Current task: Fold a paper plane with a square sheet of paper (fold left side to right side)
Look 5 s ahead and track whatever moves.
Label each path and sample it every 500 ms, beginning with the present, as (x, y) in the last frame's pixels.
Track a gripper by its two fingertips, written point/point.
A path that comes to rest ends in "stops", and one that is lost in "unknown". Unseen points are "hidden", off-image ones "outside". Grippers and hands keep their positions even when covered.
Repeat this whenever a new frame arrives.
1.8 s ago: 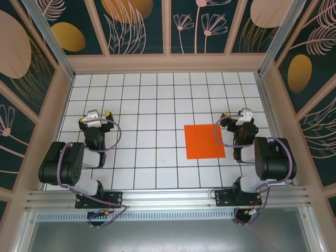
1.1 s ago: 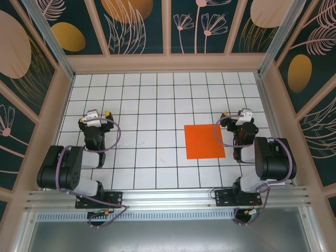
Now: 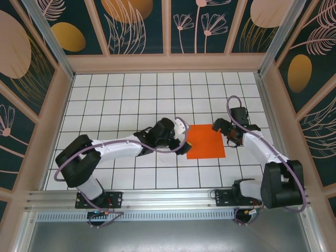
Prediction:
orange square paper: (204, 141) (204, 141) (203, 141) (202, 140) (200, 139) (200, 127) (194, 103) (183, 91) (176, 95) (173, 107) (170, 119)
robot's left gripper: (178, 130)/(189, 144) (189, 142)/(197, 157) (189, 147)/(197, 162) (191, 146)/(198, 161) (189, 145)/(196, 161) (162, 109)/(177, 116) (156, 94)/(164, 93) (164, 88)/(165, 89) (168, 91)/(168, 91) (162, 113)/(162, 113) (156, 121)/(156, 121)
robot's right gripper: (217, 127)/(232, 136) (213, 134)/(229, 142) (210, 133)/(226, 140) (204, 136)/(220, 142) (203, 139)/(209, 141) (201, 131)/(204, 133) (197, 100)/(198, 101) (186, 90)/(186, 89) (184, 93)/(186, 93) (198, 100)/(209, 104) (189, 118)/(199, 122)

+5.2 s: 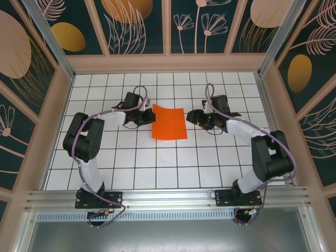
robot's left gripper: (156, 120)/(156, 119) (156, 120)/(156, 120) (156, 121)/(159, 120) (163, 121)/(169, 119) (168, 120)/(174, 117) stops
robot's right gripper: (187, 119)/(194, 123) (179, 118)/(184, 121) (179, 121)/(183, 123) (178, 121)/(183, 123) (178, 120)/(183, 123) (179, 112)/(184, 116) (175, 114)/(178, 118) (175, 115)/(178, 117) stops

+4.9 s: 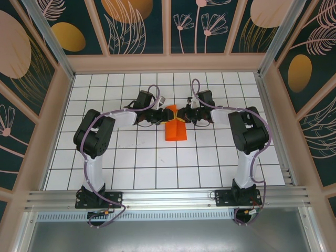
robot's left gripper: (169, 120)/(175, 118) (162, 117)/(170, 114) (166, 122)/(172, 121) stops
robot's right gripper: (175, 116)/(176, 117) (179, 117)/(180, 117) (180, 118)/(182, 119) (189, 113)/(194, 116) (193, 118)/(198, 122) (193, 119)/(199, 123) stops

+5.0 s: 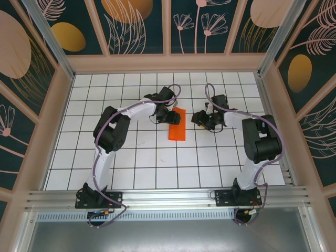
robot's left gripper: (169, 122)/(177, 123) (169, 122)/(177, 123) (169, 122)/(177, 123) (169, 122)/(177, 123) (169, 122)/(177, 123) (169, 122)/(177, 123) (169, 122)/(177, 123) (168, 121)/(178, 122) (172, 111)/(179, 111) (176, 121)/(182, 121) (172, 123)/(178, 122)
robot's right gripper: (192, 121)/(198, 124) (192, 121)/(198, 124) (192, 121)/(198, 124) (192, 121)/(198, 125) (191, 121)/(197, 125) (183, 120)/(184, 121) (183, 124)/(183, 124) stops

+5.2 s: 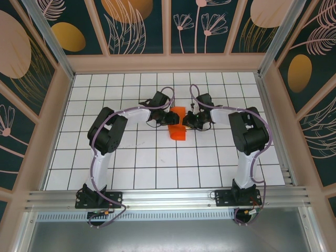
orange square paper: (177, 123) (177, 123) (177, 123) (178, 124) (181, 125) (182, 125) (182, 125) (182, 125) (181, 127) (180, 130) (180, 130)
robot's left gripper: (173, 123)/(178, 122) (173, 123)/(178, 122) (173, 123)/(178, 122) (174, 126)/(179, 127) (175, 131)/(180, 132) (177, 135)/(182, 136) (173, 123)/(178, 123) (176, 127)/(181, 127) stops
robot's right gripper: (183, 124)/(184, 125) (183, 110)/(184, 111) (178, 115)/(179, 116) (178, 116)/(180, 116) (178, 116)/(180, 116) (178, 116)/(179, 116) (178, 116)/(179, 116) (178, 116)/(179, 116) (182, 117)/(183, 118) (186, 112)/(187, 112) (178, 119)/(179, 119)

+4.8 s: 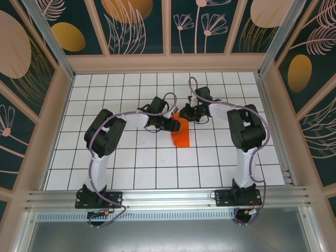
robot's left gripper: (175, 128)/(180, 129) (175, 129)/(180, 130) (177, 135)/(182, 137) (176, 137)/(180, 139) (175, 143)/(180, 145) (175, 149)/(180, 151) (175, 142)/(180, 144) (177, 137)/(182, 138) stops
robot's right gripper: (179, 117)/(180, 117) (178, 120)/(179, 120) (178, 120)/(179, 120) (178, 120)/(179, 120) (178, 120)/(179, 120) (178, 120)/(179, 120) (178, 120)/(179, 120) (178, 120)/(179, 120) (184, 108)/(188, 110) (186, 134)/(189, 135) (186, 139)/(188, 140)

